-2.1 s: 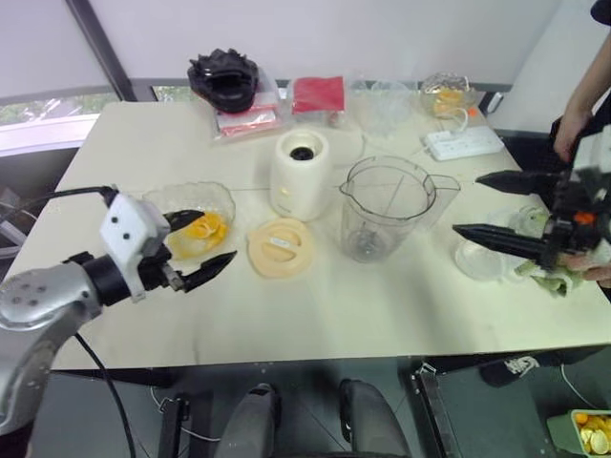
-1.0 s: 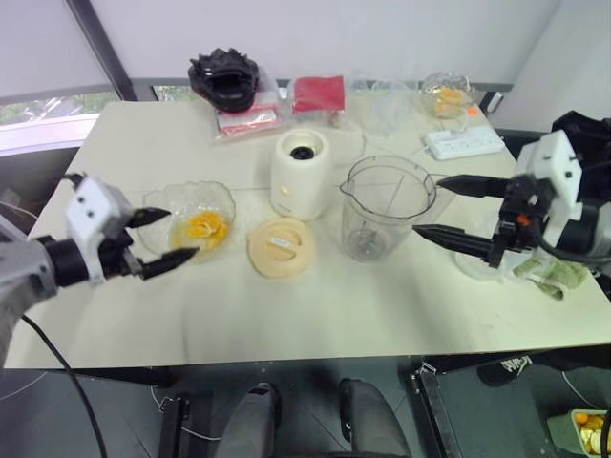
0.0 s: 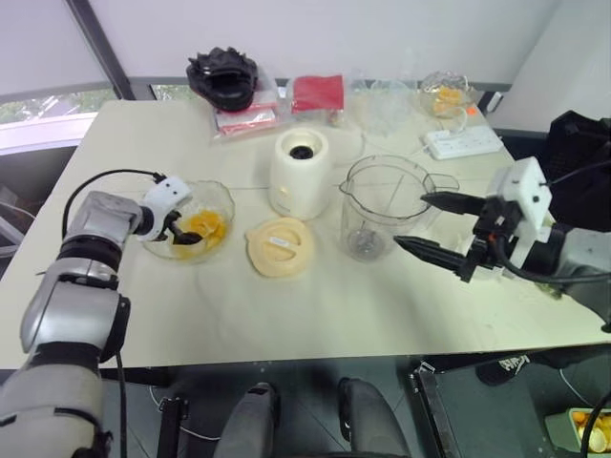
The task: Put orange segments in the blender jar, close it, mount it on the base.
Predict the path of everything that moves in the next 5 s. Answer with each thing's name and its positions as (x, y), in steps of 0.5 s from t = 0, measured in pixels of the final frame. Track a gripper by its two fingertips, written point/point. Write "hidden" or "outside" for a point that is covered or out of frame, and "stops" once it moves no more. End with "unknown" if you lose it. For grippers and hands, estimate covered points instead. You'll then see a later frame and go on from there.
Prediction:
orange segment: (202, 226) (202, 226) (203, 226) (207, 223) (196, 205) (189, 182) (188, 155) (176, 210) (205, 183) (288, 34) (352, 78)
left gripper: (202, 239)/(181, 216) (214, 237)/(195, 218) (223, 232)/(205, 218) (217, 224)/(211, 217) (205, 202)/(201, 197) (196, 176)/(194, 171) (198, 153)/(196, 148) (183, 210)/(180, 205) (216, 179)/(214, 174) (302, 14)/(297, 11) (369, 69)/(364, 63)
right gripper: (392, 238)/(420, 198) (394, 237)/(421, 197) (395, 236)/(425, 196) (393, 235)/(423, 195) (386, 233)/(415, 194) (382, 232)/(411, 193) (380, 234)/(410, 194) (377, 234)/(406, 196) (373, 240)/(401, 201) (378, 246)/(413, 211) (397, 259)/(442, 232)

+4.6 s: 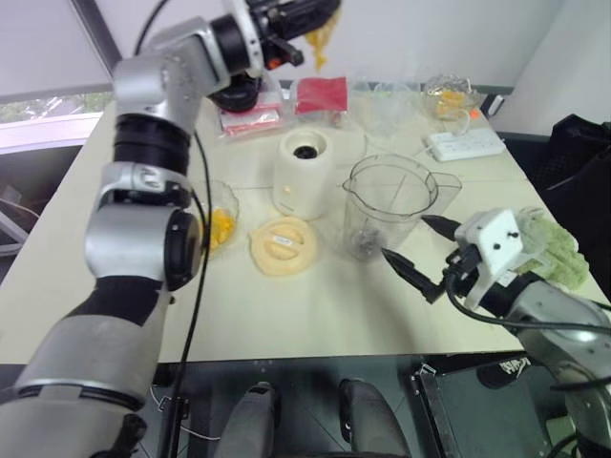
orange segment: (323, 23) (363, 98) (403, 174) (389, 194) (383, 234) (386, 243) (389, 244) (385, 243) stops
left gripper: (340, 5)/(336, 0) (379, 93)/(375, 85) (418, 180)/(413, 171) (416, 208)/(401, 174) (413, 208)/(404, 170) (370, 220)/(360, 183) (316, 237)/(303, 201) (315, 250)/(299, 215) (320, 255)/(303, 218) stops
right gripper: (381, 248)/(420, 217) (402, 262)/(451, 238) (424, 277)/(481, 259) (430, 278)/(491, 263) (433, 278)/(494, 263) (472, 277)/(530, 269) (520, 275)/(575, 277) (533, 272)/(582, 274) (529, 271)/(573, 267) (522, 266)/(563, 259) (524, 258)/(555, 252)

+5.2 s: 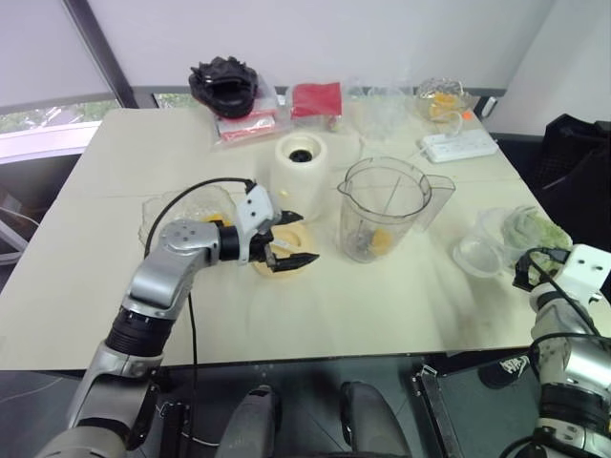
clear plastic measuring cup: (495, 243) (502, 245) (505, 245) (536, 205) (531, 131) (478, 122) (469, 128) (459, 134) (523, 137) (525, 211) (503, 235)
left gripper: (320, 256)/(305, 218) (322, 258)/(307, 219) (323, 253)/(307, 215) (328, 239)/(308, 204) (334, 242)/(313, 206) (334, 247)/(313, 211) (335, 249)/(314, 212) (335, 251)/(315, 214) (334, 252)/(315, 214) (331, 252)/(314, 215) (328, 252)/(312, 213)
right gripper: (525, 256)/(553, 250) (532, 247)/(542, 244) (531, 252)/(541, 248) (565, 214)/(576, 210) (567, 140)/(577, 136) (521, 127)/(531, 122) (512, 129)/(521, 123) (502, 131)/(512, 125) (563, 147)/(573, 142) (557, 226)/(566, 222) (530, 246)/(541, 242)

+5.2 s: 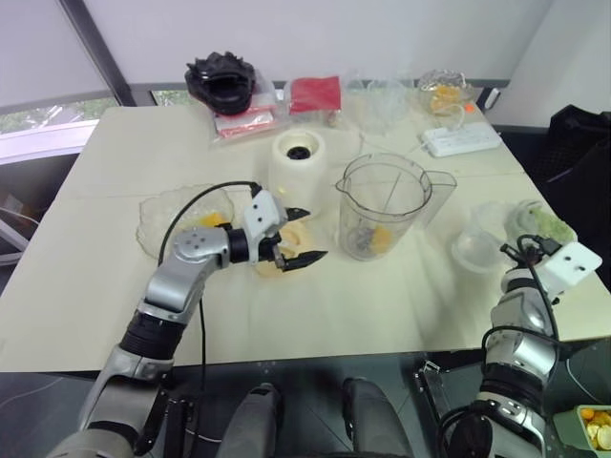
pale yellow blender lid: (281, 249) (281, 249) (281, 248) (283, 246) (283, 246) (283, 246) (286, 244) (296, 214) (296, 192) (294, 190) (294, 170)
left gripper: (327, 252)/(311, 213) (329, 252)/(311, 214) (315, 247)/(303, 211) (290, 238)/(288, 206) (280, 257)/(281, 227) (284, 250)/(284, 233) (288, 243)/(289, 235) (299, 216)/(299, 204) (300, 196)/(298, 181) (297, 194)/(295, 179) (296, 172)/(293, 156)
right gripper: (519, 247)/(531, 243) (504, 262)/(542, 261) (483, 264)/(528, 261) (447, 258)/(493, 241) (435, 256)/(483, 242) (437, 251)/(486, 238) (439, 246)/(489, 233) (427, 232)/(475, 226) (422, 220)/(461, 217) (428, 206)/(450, 204) (426, 198)/(437, 197)

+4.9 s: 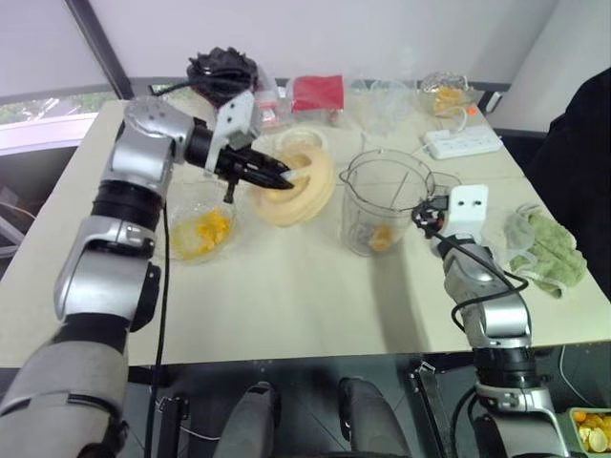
orange segment: (381, 238) (362, 247) (348, 258) (346, 261) stops
pale yellow blender lid: (291, 184) (308, 144) (329, 151) (346, 179) (351, 195) (353, 198) (353, 198) (353, 198) (354, 197) (351, 197) (348, 197)
clear blender jar: (385, 202) (355, 210) (348, 222) (347, 224) stops
left gripper: (294, 186)/(291, 171) (309, 148)/(306, 130) (329, 155)/(328, 137) (348, 182)/(350, 166) (353, 199)/(357, 183) (354, 202)/(360, 187) (354, 202)/(360, 187) (354, 202)/(360, 187) (356, 200)/(362, 185) (352, 200)/(359, 185) (348, 200)/(356, 186)
right gripper: (432, 198)/(444, 197) (409, 206)/(419, 205) (401, 226)/(410, 224) (399, 231)/(409, 230) (402, 231)/(411, 229) stops

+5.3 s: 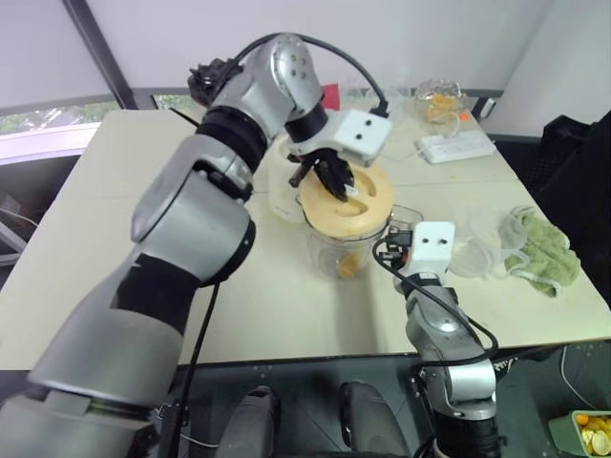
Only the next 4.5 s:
orange segment: (347, 263) (349, 268) (350, 269) (349, 269) (349, 267) (349, 265) (356, 257) (383, 183) (349, 160) (314, 136)
pale yellow blender lid: (346, 197) (348, 204) (350, 208) (349, 210) (348, 208) (347, 206) (350, 197) (387, 97) (343, 66) (300, 35)
clear blender jar: (348, 227) (351, 231) (352, 232) (351, 232) (350, 230) (350, 228) (354, 219) (385, 136) (344, 114) (304, 92)
left gripper: (346, 200)/(354, 186) (348, 207)/(355, 192) (351, 212)/(356, 197) (351, 213)/(354, 198) (355, 213)/(359, 193) (397, 152)/(396, 125) (300, 190)/(295, 169) (290, 231)/(278, 215) (287, 235)/(272, 219) (283, 239)/(267, 224)
right gripper: (403, 228)/(412, 226) (405, 232)/(415, 230) (407, 233)/(416, 231) (406, 232)/(415, 230) (406, 229)/(415, 227) (407, 226)/(416, 224) (411, 213)/(421, 211) (449, 110)/(459, 108) (404, 83)/(414, 81) (359, 56)/(368, 55)

